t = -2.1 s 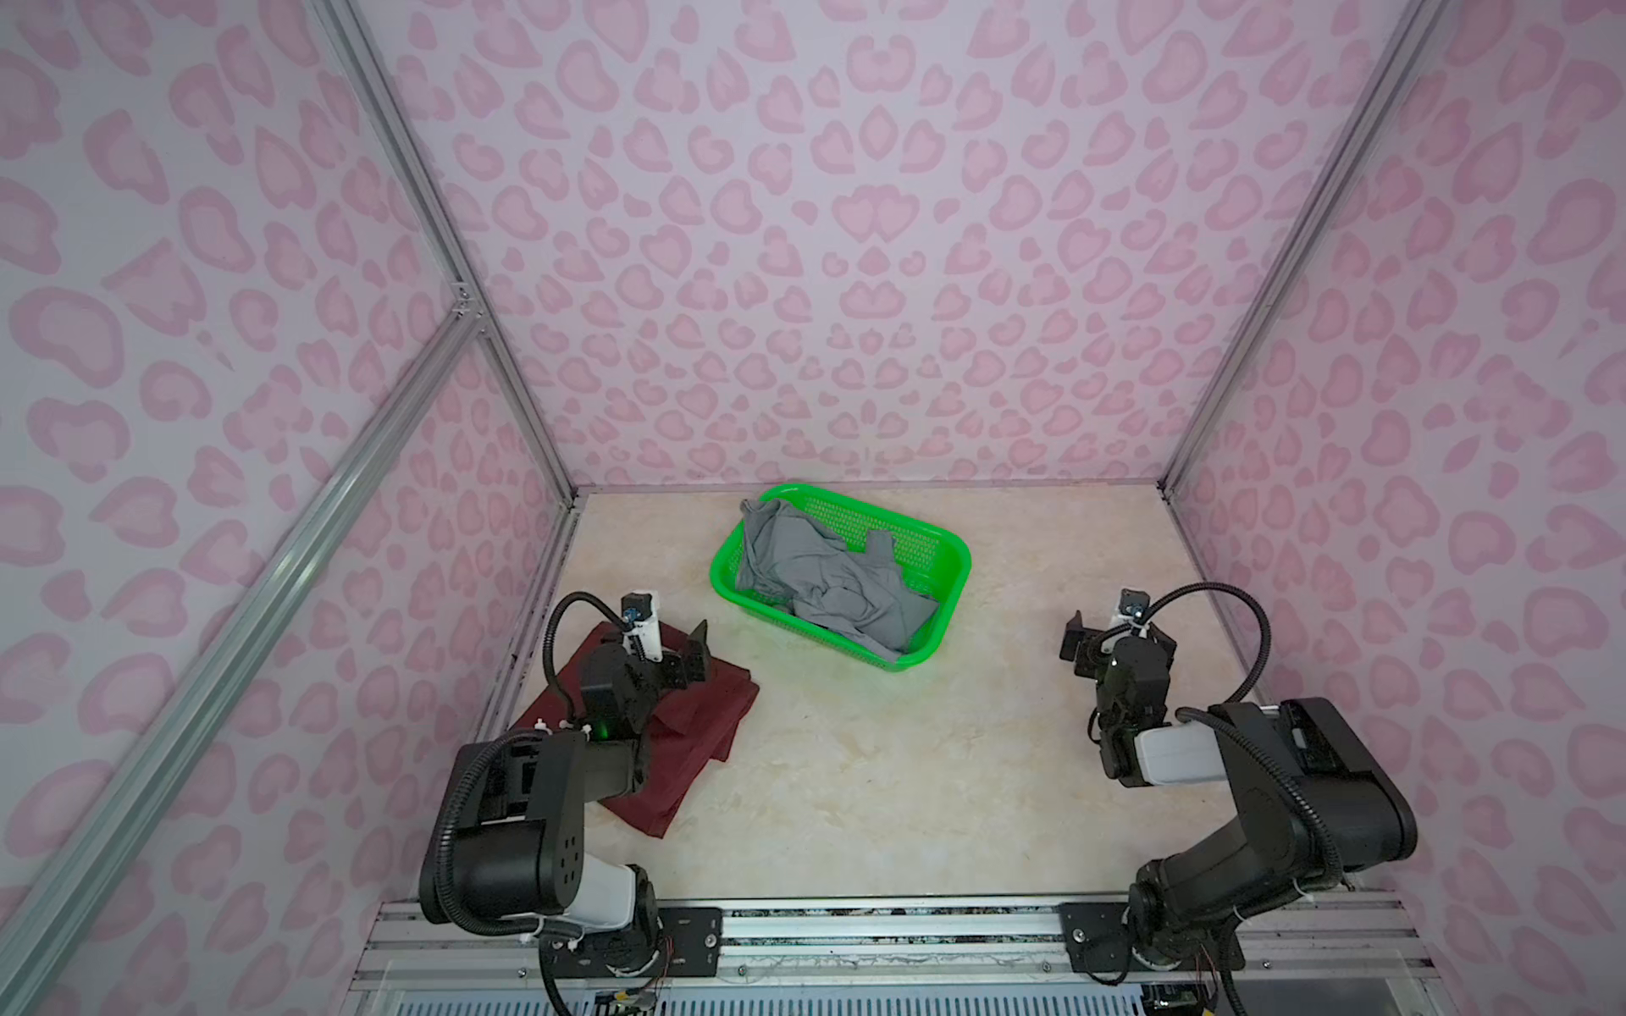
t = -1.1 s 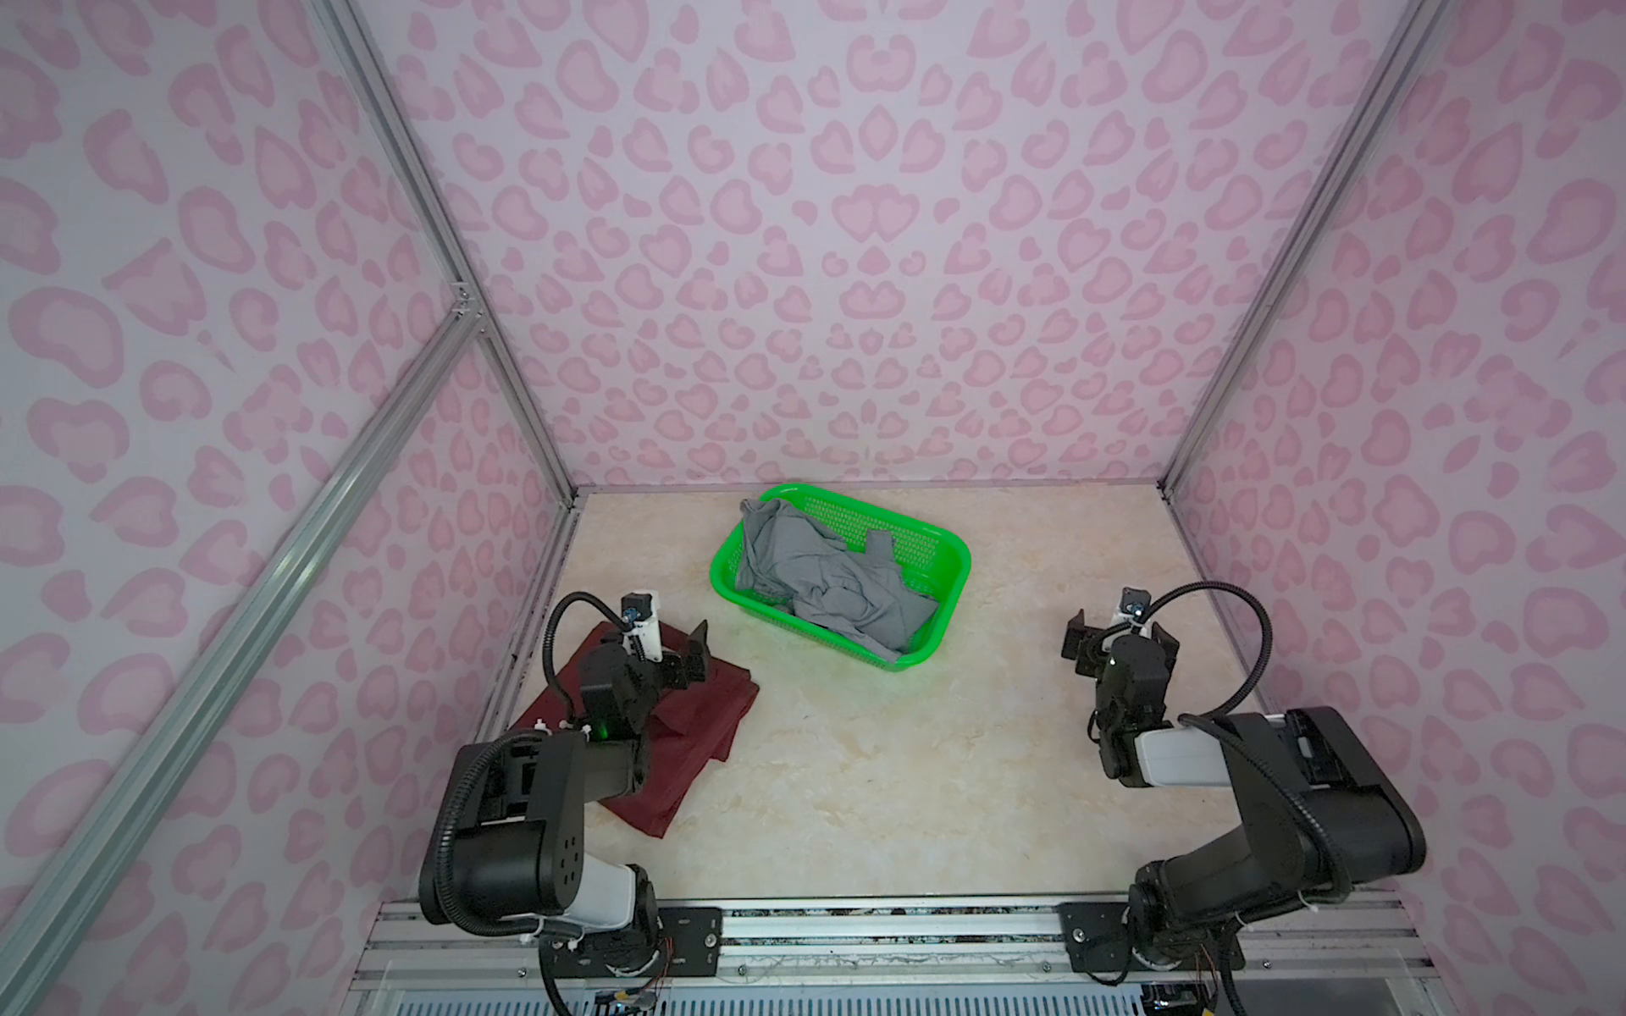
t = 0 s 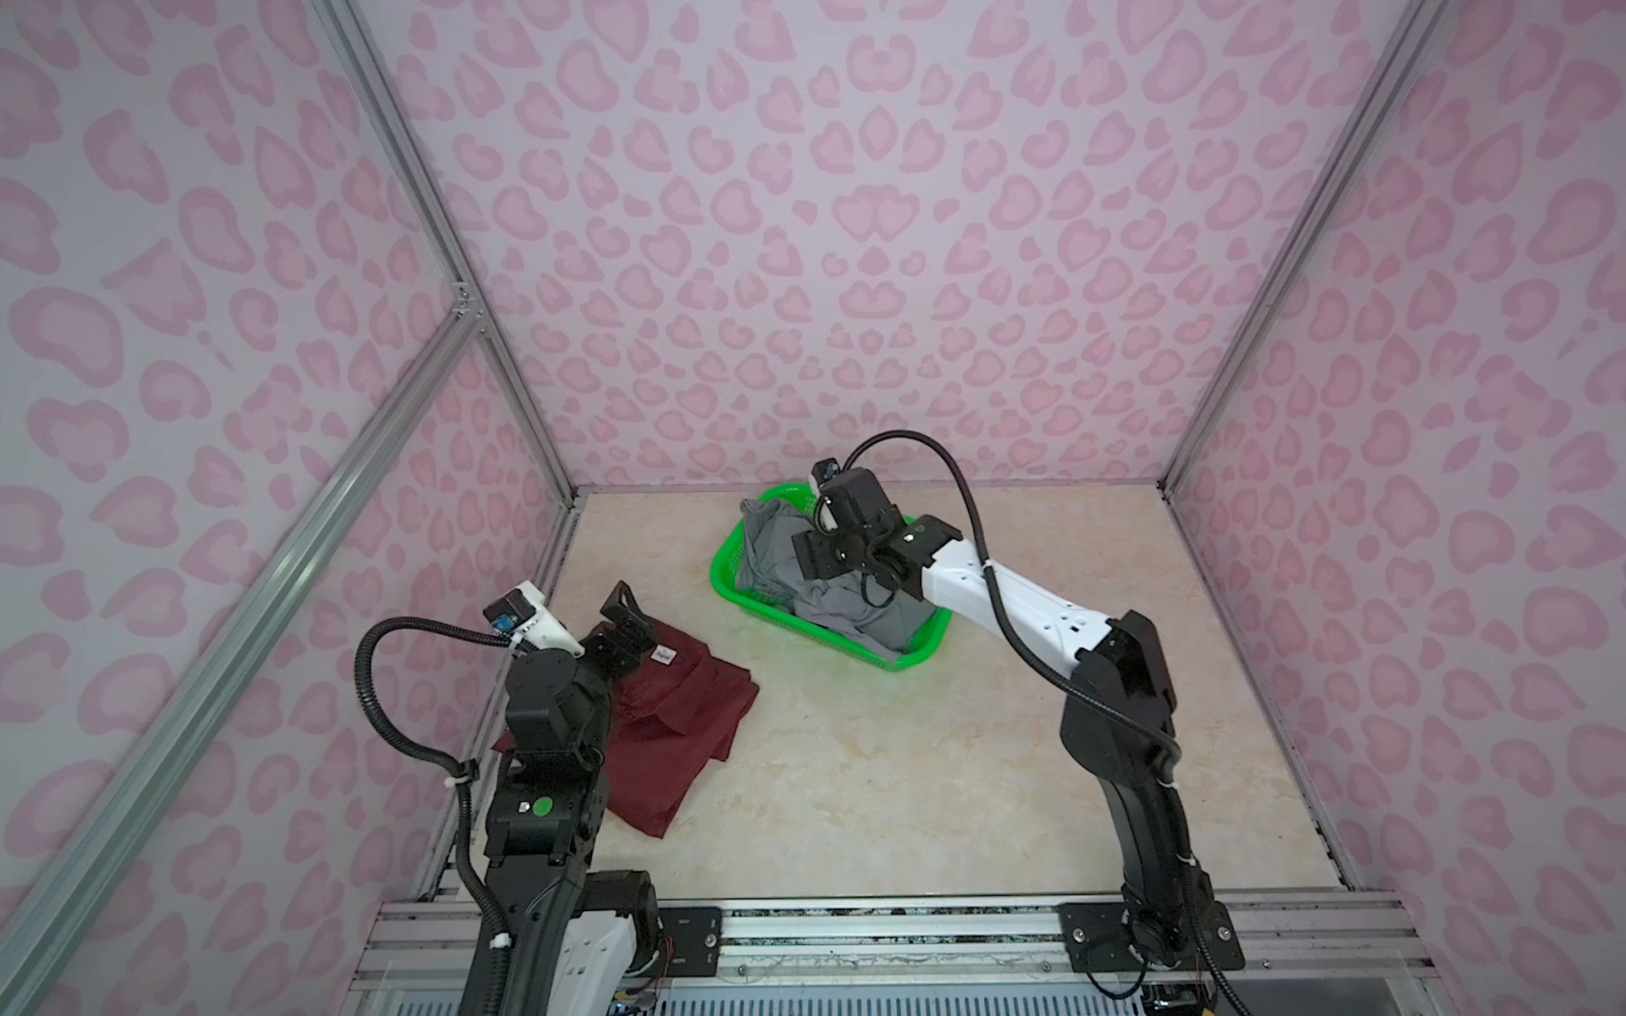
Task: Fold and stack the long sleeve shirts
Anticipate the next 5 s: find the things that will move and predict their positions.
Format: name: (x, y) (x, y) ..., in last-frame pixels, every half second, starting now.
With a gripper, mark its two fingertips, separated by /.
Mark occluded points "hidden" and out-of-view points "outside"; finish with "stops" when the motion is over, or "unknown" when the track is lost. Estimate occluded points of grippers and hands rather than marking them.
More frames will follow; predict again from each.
green plastic basket: (841, 574) (844, 571) (981, 559) (1078, 577) (1115, 586) (1118, 584) stops
grey long sleeve shirt: (828, 577) (831, 574) (988, 556) (1078, 569) (1093, 537) (1029, 458) (981, 462) (992, 561) (945, 655) (915, 709) (915, 709)
folded maroon shirt: (635, 724) (635, 724) (635, 724) (635, 724) (635, 724) (635, 724) (631, 721) (617, 715) (598, 713) stops
robot's left gripper: (565, 621)/(625, 585) (579, 626)/(639, 592) (600, 616)/(661, 587) (639, 607)/(698, 588) (653, 606)/(711, 592) (675, 619)/(730, 602) (711, 707)/(757, 674) (698, 707)/(741, 669) (666, 685)/(708, 641) (672, 688)/(718, 649) (682, 706)/(733, 670)
robot's right gripper: (799, 546)/(850, 528) (843, 589)/(867, 580) (1003, 576)/(1010, 577) (1126, 608)/(1127, 609) (1123, 529)/(1126, 531) (1077, 405)/(1080, 405) (1042, 449)/(1046, 448) (1066, 539)/(1068, 539) (972, 639)/(976, 639) (975, 609)/(1007, 620) (993, 589)/(1015, 598)

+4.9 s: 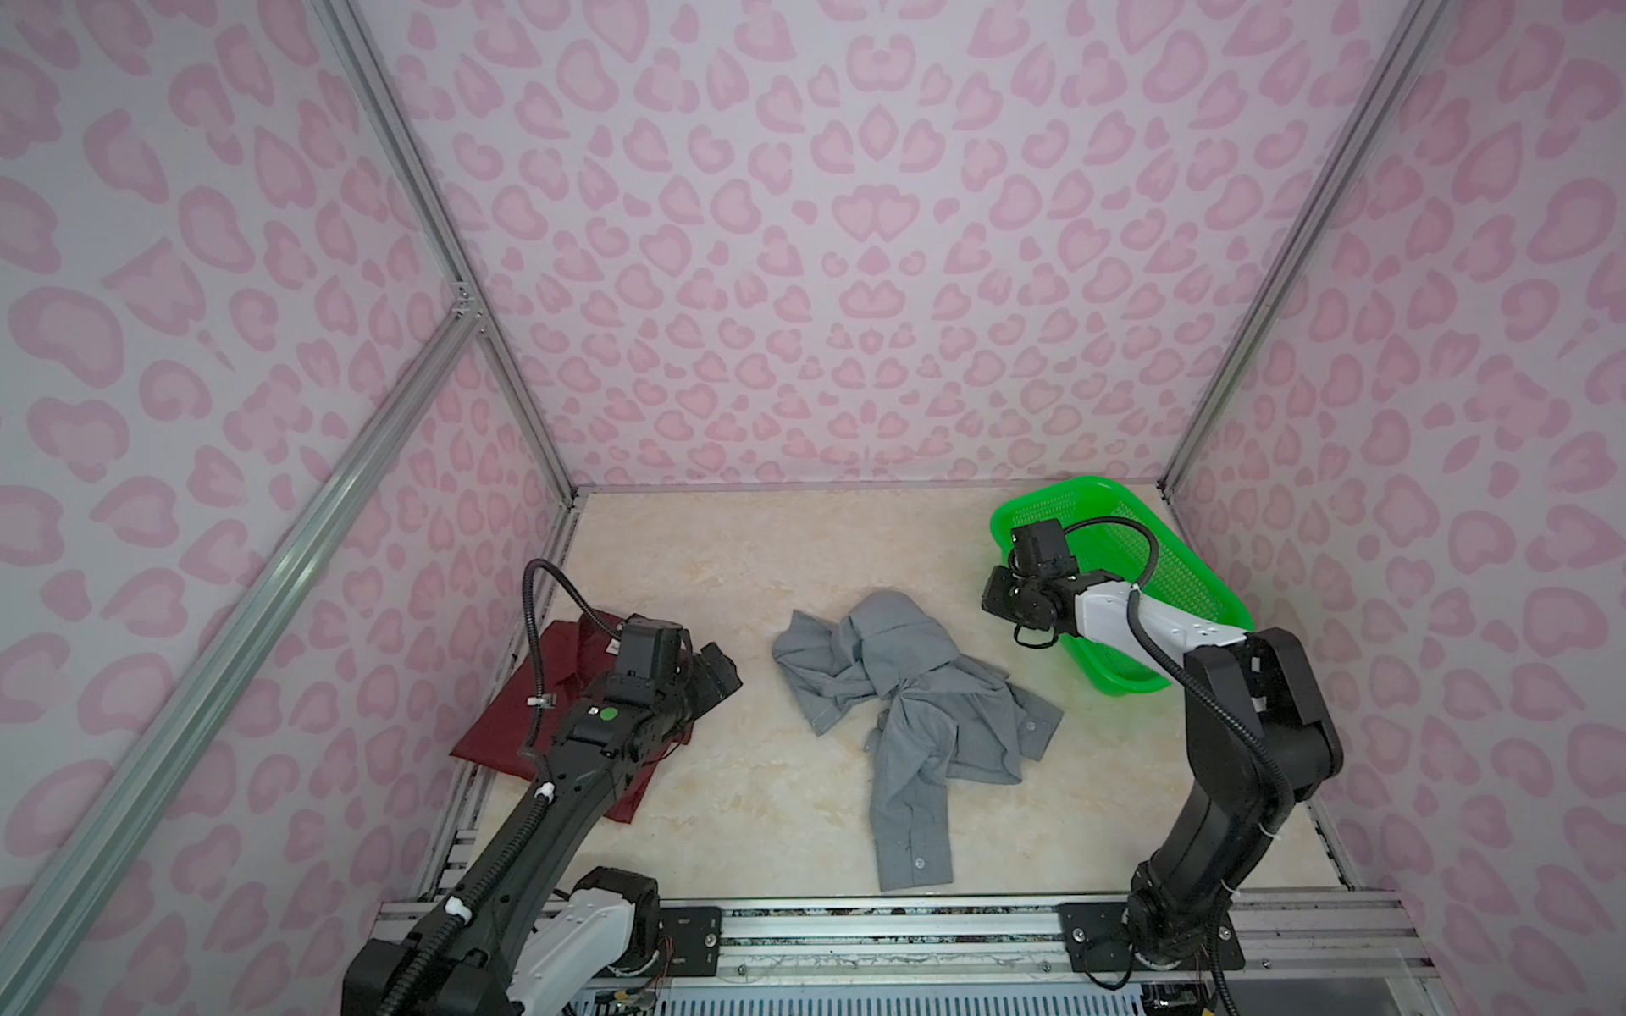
green plastic basket: (1118, 584) (1166, 564) stops
grey long sleeve shirt: (915, 709) (915, 709) (915, 709) (915, 709) (915, 709) (876, 670) (888, 654) (924, 645) (971, 645) (993, 649) (996, 632)
robot's left gripper: (681, 702)/(732, 665) (680, 716)/(732, 680) (676, 718)/(729, 683) (663, 726)/(718, 691) (664, 740)/(718, 705) (678, 741)/(729, 706) (717, 697)/(763, 675) (817, 683)/(863, 694) (855, 678)/(906, 698) (885, 686)/(911, 699) (886, 764)/(930, 805)
robot's right gripper: (987, 592)/(1008, 601) (996, 545)/(1032, 555) (978, 524)/(1022, 531) (838, 661)/(876, 642) (813, 687)/(837, 670) (793, 543)/(794, 542) (891, 484)/(892, 483) (955, 452)/(955, 451) (1049, 460)/(1048, 458) (1069, 447)/(1067, 446) (1074, 379)/(1076, 380)

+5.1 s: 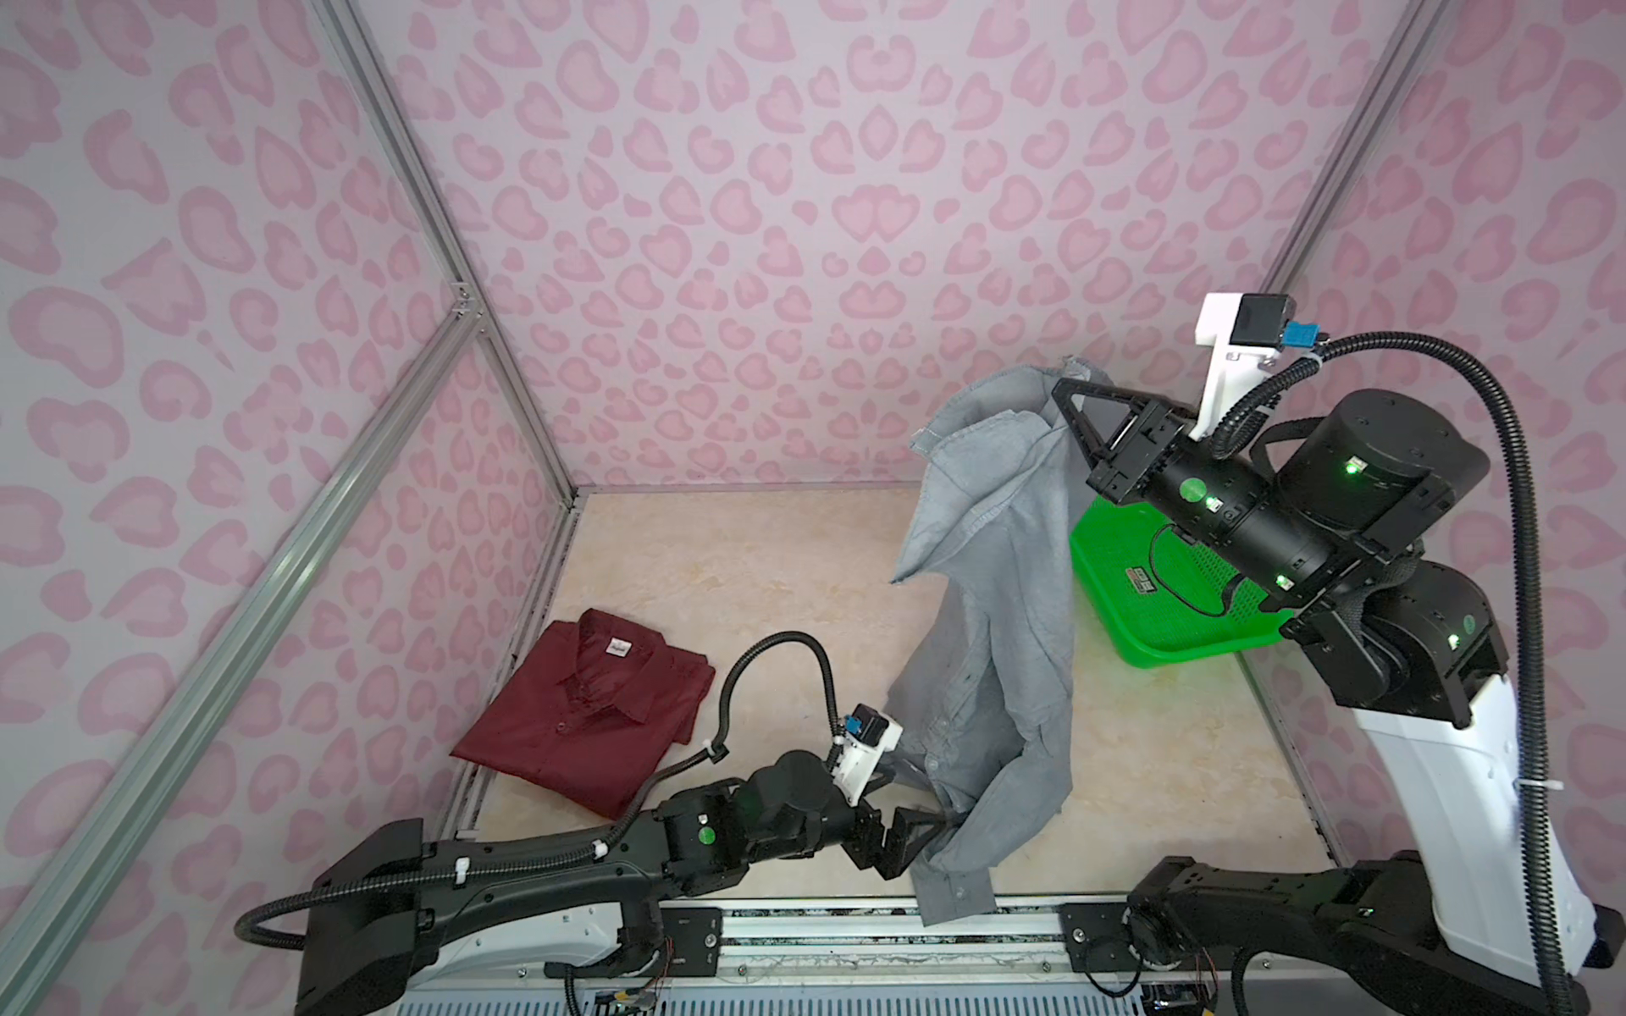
grey long sleeve shirt: (996, 627) (1000, 634) (1003, 642) (964, 704) (831, 767) (845, 765) (863, 755) (882, 744) (970, 722) stops
robot's left gripper: (896, 774)/(942, 820) (943, 803)/(992, 859) (974, 842)/(976, 844) (875, 690)/(877, 691) (829, 567)/(831, 568) (913, 535)/(915, 534) (943, 557)/(945, 557) (868, 581)/(917, 585) (799, 784)/(856, 785) (809, 805)/(864, 805) (833, 775)/(834, 775)
robot's right gripper: (1062, 383)/(1063, 384) (1084, 378)/(1085, 378) (1097, 395)/(1099, 395) (1096, 550)/(1097, 552) (1019, 562)/(1052, 566) (900, 757)/(927, 712) (847, 719)/(877, 696) (916, 659)/(917, 659) (958, 634)/(959, 633) (963, 636)/(964, 636) (976, 643)/(976, 643)

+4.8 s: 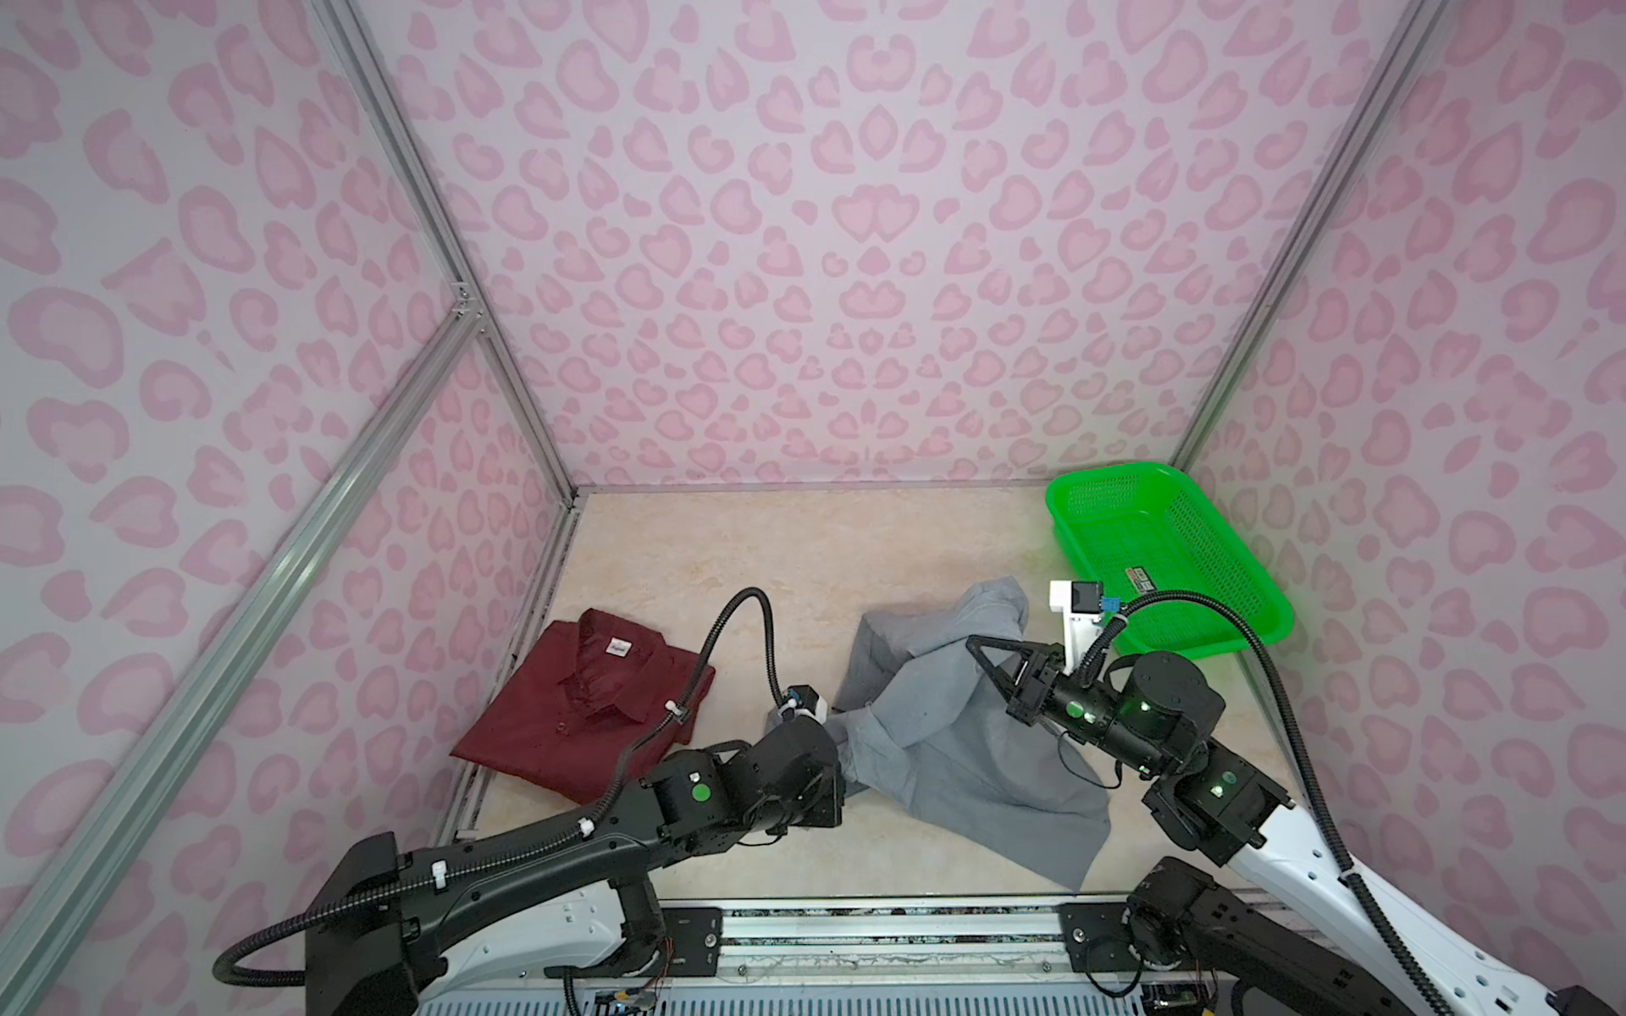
grey long sleeve shirt: (976, 732) (971, 737) (969, 737) (921, 745) (807, 685) (801, 742) (859, 876) (866, 894) (866, 883) (906, 796) (917, 759)
robot's left gripper: (837, 788)/(845, 788) (823, 758)/(834, 759) (830, 776)/(892, 790) (817, 743)/(819, 743) (780, 561)/(782, 563) (859, 660)/(860, 664) (878, 716)/(878, 719) (875, 722)/(875, 726) (870, 713)/(871, 717) (840, 697)/(860, 749) (829, 714)/(854, 753)
robot's right gripper: (969, 640)/(970, 639) (976, 649)/(976, 649) (972, 653)/(972, 652) (988, 668)/(988, 667) (1045, 614)/(1078, 592) (951, 662)/(979, 605) (896, 730)/(910, 657) (903, 782)/(888, 702) (867, 728)/(867, 725) (952, 655)/(952, 653) (923, 597)/(923, 596)

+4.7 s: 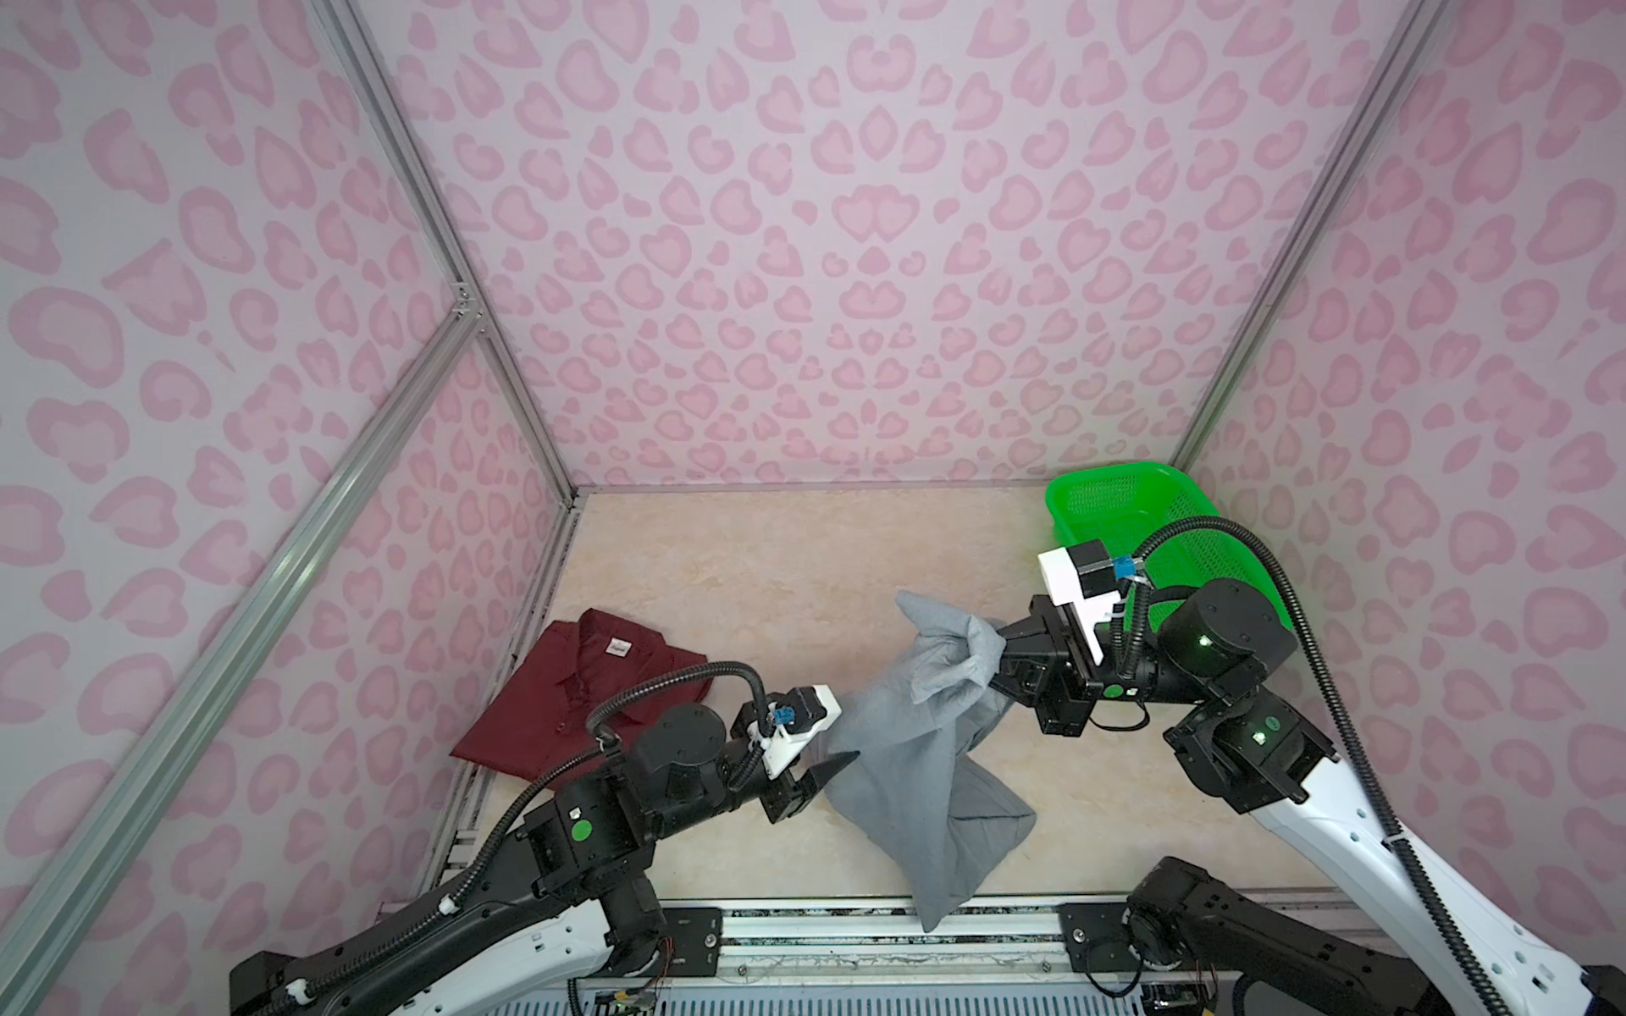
grey long sleeve shirt: (925, 757) (913, 760) (904, 763) (903, 766) (898, 761) (903, 740) (941, 708) (966, 705) (970, 705) (977, 707) (984, 705)
robot's left gripper: (832, 706)/(857, 752) (831, 726)/(851, 754) (826, 733)/(837, 744) (810, 734)/(821, 742) (807, 733)/(818, 740) (796, 729)/(809, 736) (773, 707)/(805, 715) (805, 816)/(835, 800) (814, 821)/(840, 781) (850, 795)/(863, 761) (868, 756)/(868, 756)
robot's right gripper: (951, 656)/(951, 655) (891, 578)/(892, 577) (905, 609)/(940, 606) (953, 683)/(984, 689) (928, 699)/(945, 704) (955, 588)/(955, 587) (1021, 545)/(1022, 544) (1061, 549)/(1062, 548) (1070, 543)/(1071, 542) (1071, 556)/(1072, 555) (1084, 556)/(1085, 556)

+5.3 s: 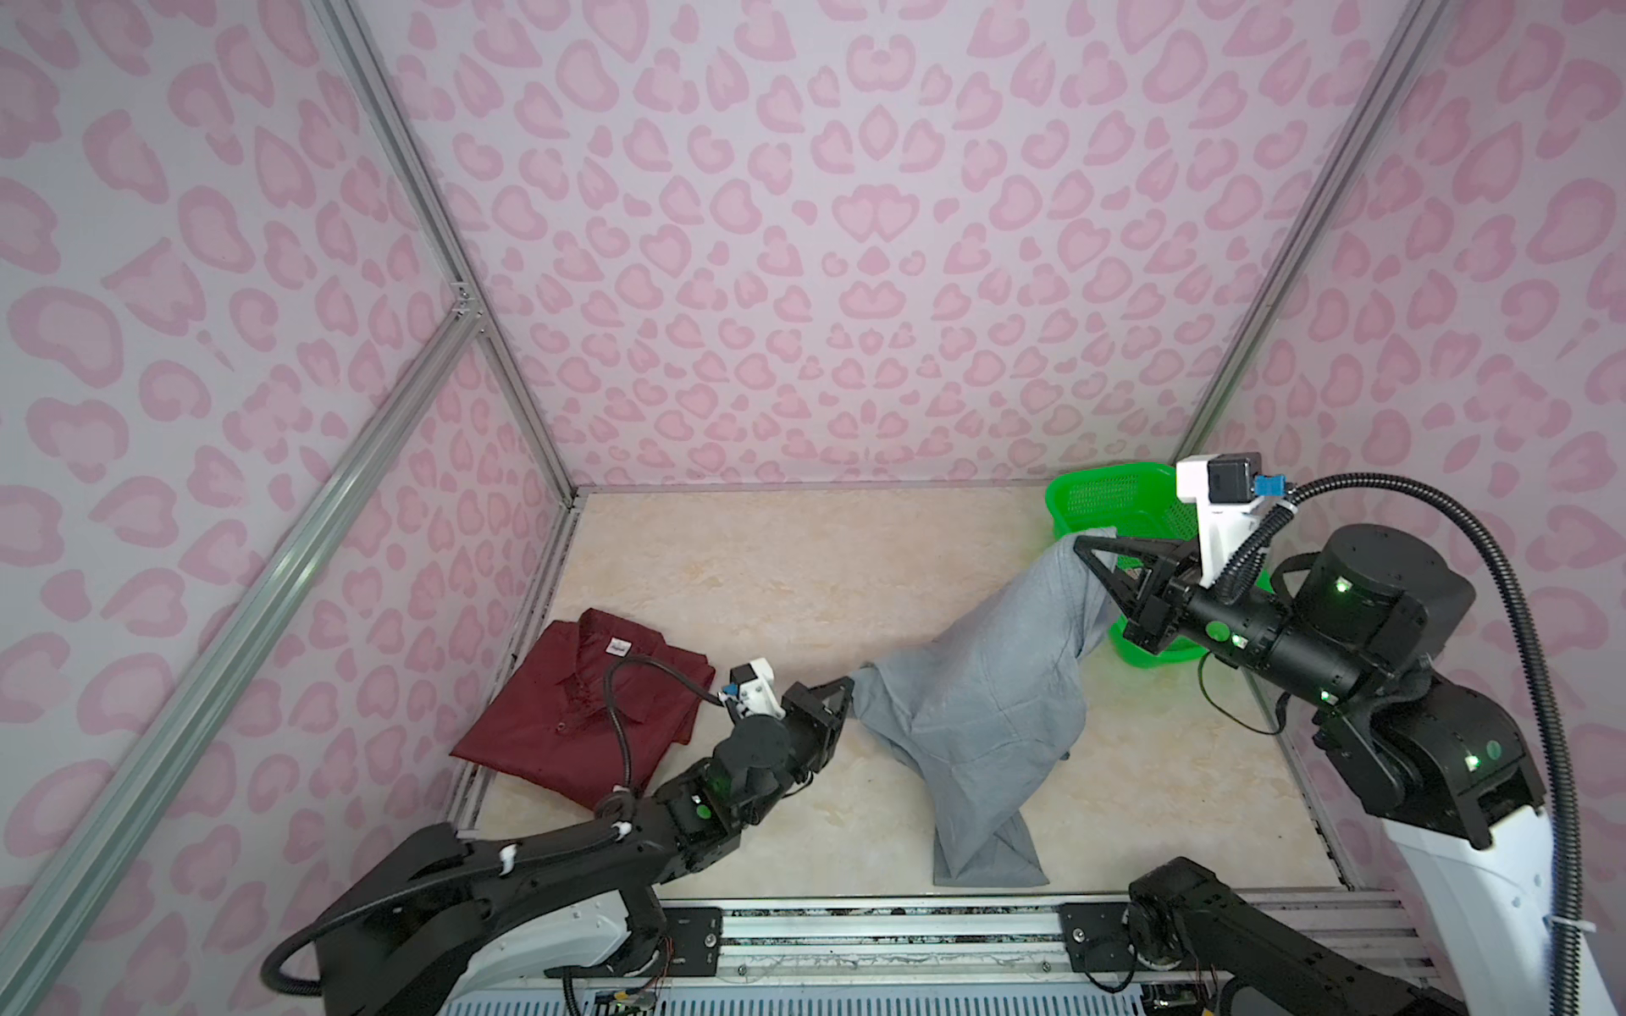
grey long sleeve shirt: (988, 698) (935, 516) (926, 570) (918, 624) (915, 645) (915, 645) (910, 636) (906, 632) (902, 645) (899, 678) (899, 691)
robot's left gripper: (851, 684)/(851, 684) (755, 450)/(756, 450) (758, 627)/(759, 627) (788, 651)/(789, 651) (799, 643)/(800, 642) (805, 613)/(806, 613) (798, 617)/(799, 617) (784, 619)/(786, 619) (781, 627)/(782, 626) (774, 676)/(775, 675) (788, 685)/(788, 685)
robot's right gripper: (1078, 541)/(1080, 541) (1138, 308)/(1139, 308) (1059, 473)/(1060, 474) (1050, 503)/(1085, 522) (922, 705)/(963, 693) (786, 783)/(823, 740) (827, 731)/(862, 698) (863, 695)/(864, 694) (885, 712)/(886, 711) (1023, 641)/(1024, 640) (924, 824)/(949, 801)

